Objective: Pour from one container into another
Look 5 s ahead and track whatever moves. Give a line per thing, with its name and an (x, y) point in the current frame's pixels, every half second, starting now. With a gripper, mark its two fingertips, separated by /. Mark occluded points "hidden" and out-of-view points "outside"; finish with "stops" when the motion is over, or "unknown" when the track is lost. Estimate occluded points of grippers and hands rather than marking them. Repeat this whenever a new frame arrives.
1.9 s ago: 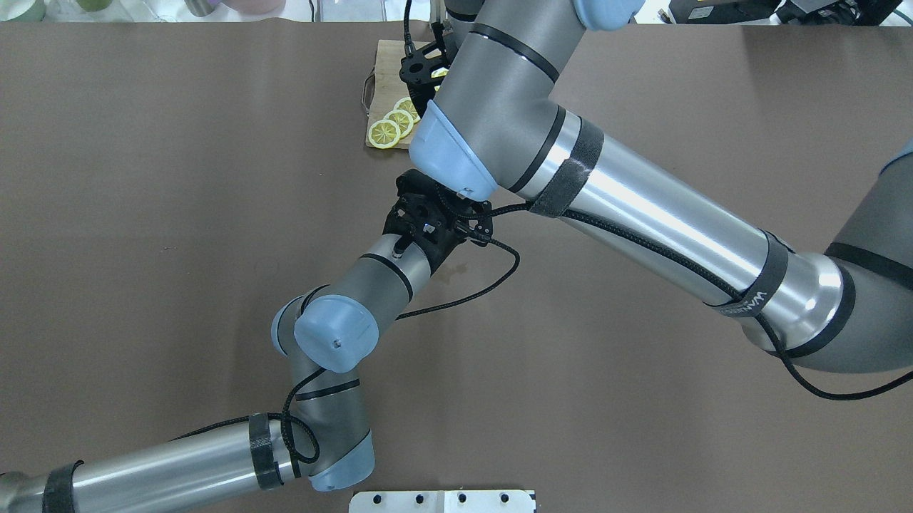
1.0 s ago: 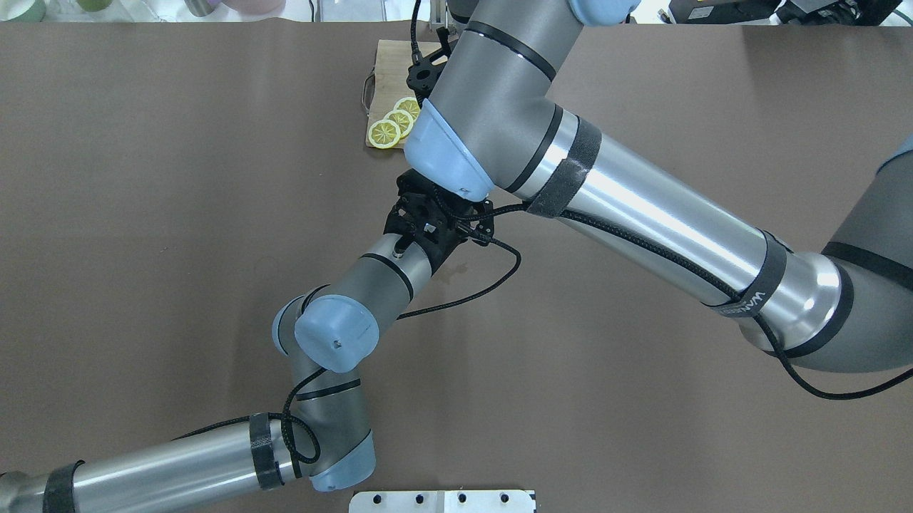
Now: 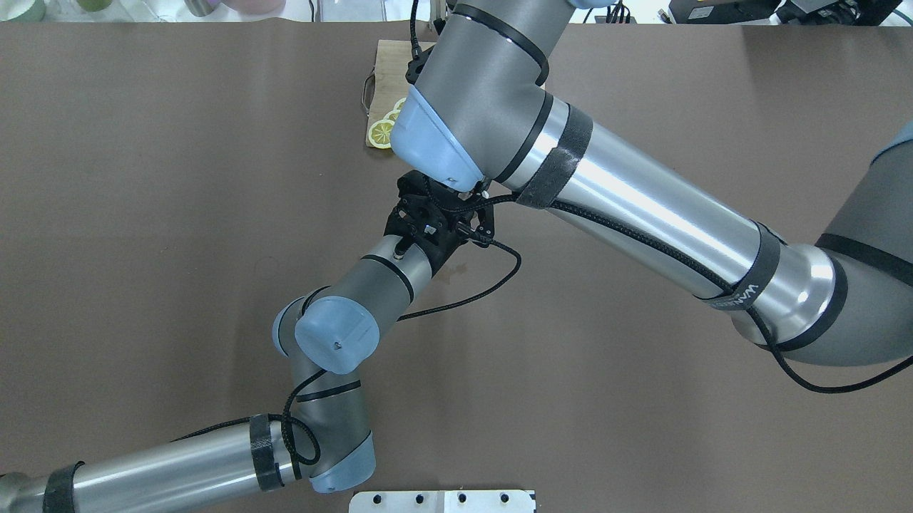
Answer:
steel double-cone jigger: hidden hidden hidden (479, 180) (469, 180) (456, 181) (434, 185) (406, 187) (351, 190) (259, 192) (208, 187)
small clear glass cup: hidden hidden hidden hidden (593, 113) (640, 129) (662, 146) (687, 156) (712, 167) (733, 182) (744, 194)
robot's left gripper: (479, 173)/(490, 180) (479, 173)/(490, 180) (479, 173)/(490, 180) (479, 173)/(490, 180) (473, 174)/(484, 181) (457, 177)/(469, 184) (436, 179)/(447, 187) (398, 181)/(409, 188) (333, 187)/(343, 194) (261, 184)/(271, 191) (209, 177)/(220, 183)
robot's right gripper: (546, 179)/(534, 156) (548, 178)/(535, 156) (544, 172)/(532, 149) (547, 155)/(534, 131) (595, 147)/(580, 120) (642, 162)/(628, 132) (658, 176)/(644, 146) (686, 187)/(674, 156) (708, 193)/(699, 163) (717, 203)/(712, 175) (728, 216)/(725, 190)

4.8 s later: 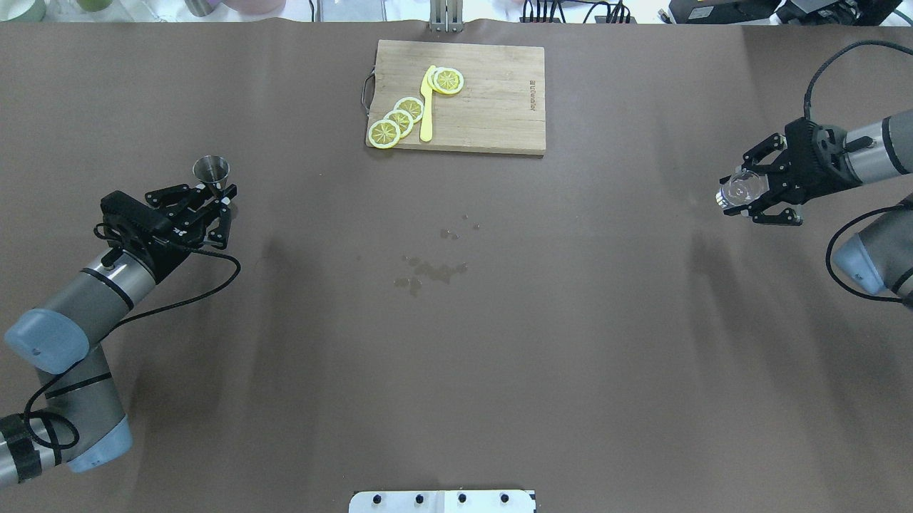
steel double-cone jigger: (221, 190) (183, 181) (174, 197) (163, 233) (131, 258) (101, 269) (100, 273) (108, 277) (114, 280) (118, 282) (120, 283)
small clear glass cup: (742, 191) (747, 200) (747, 202) (734, 193) (717, 195) stops
robot's left gripper: (226, 180)/(237, 187) (184, 172)/(195, 177) (177, 181)/(190, 185) (173, 222)/(185, 225) (133, 247)/(146, 250) (103, 258)/(117, 260) (102, 264)/(115, 265) (112, 268)/(125, 268) (115, 270)/(128, 271) (122, 271)/(135, 272) (124, 272)/(136, 272)
robot's right gripper: (724, 212)/(720, 185) (732, 221)/(730, 195) (734, 223)/(731, 197) (719, 213)/(717, 188) (704, 212)/(702, 188) (704, 215)/(702, 191) (704, 216)/(703, 193) (703, 216)/(702, 193) (702, 218)/(701, 189) (704, 222)/(702, 179) (705, 204)/(703, 160)

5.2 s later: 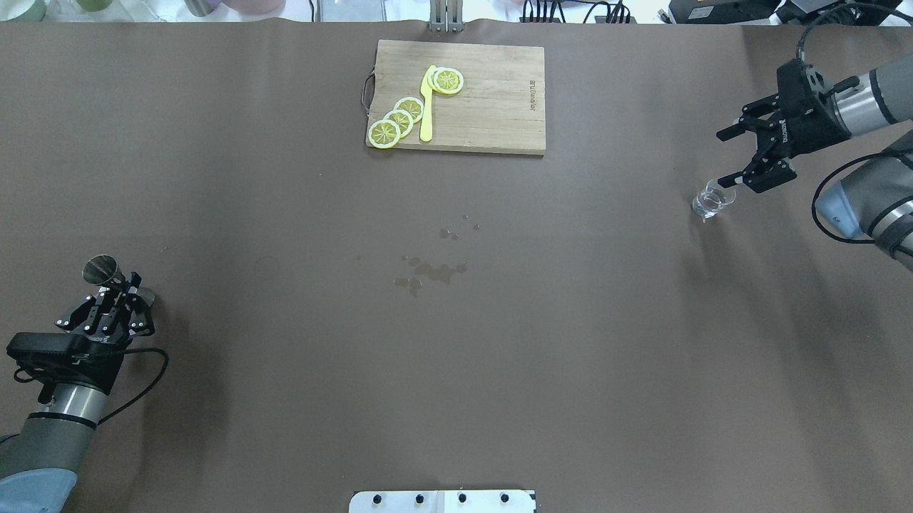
robot's left gripper: (125, 273)/(137, 273) (123, 274)/(142, 275) (106, 277)/(151, 279) (80, 292)/(139, 296) (53, 316)/(115, 325) (39, 316)/(103, 327) (34, 312)/(98, 325) (42, 301)/(102, 312) (68, 263)/(119, 291) (57, 244)/(101, 277) outside/(40, 230)
robot's right gripper: (718, 184)/(717, 141) (766, 129)/(774, 96) (841, 91)/(870, 71) (912, 102)/outside outside outside outside stops

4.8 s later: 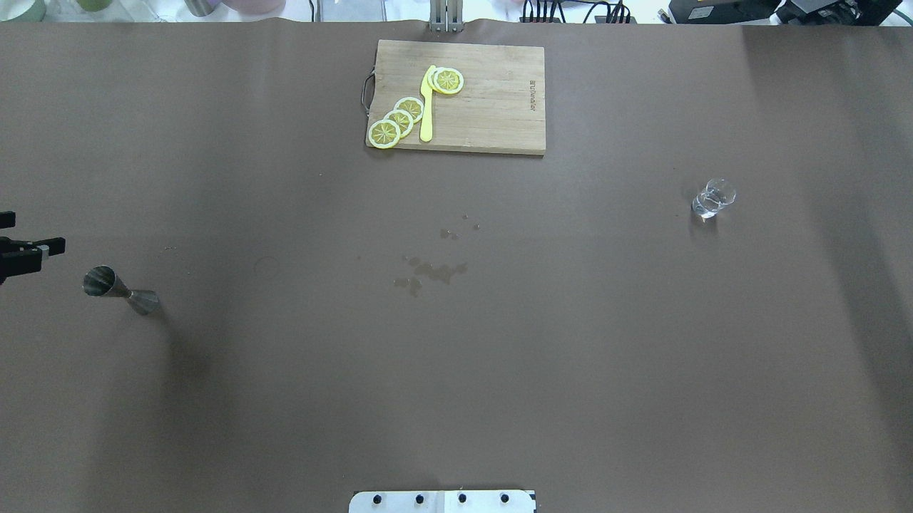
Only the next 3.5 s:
robot's left gripper: (18, 220)/(64, 245) outside/(9, 218) outside outside outside outside outside outside

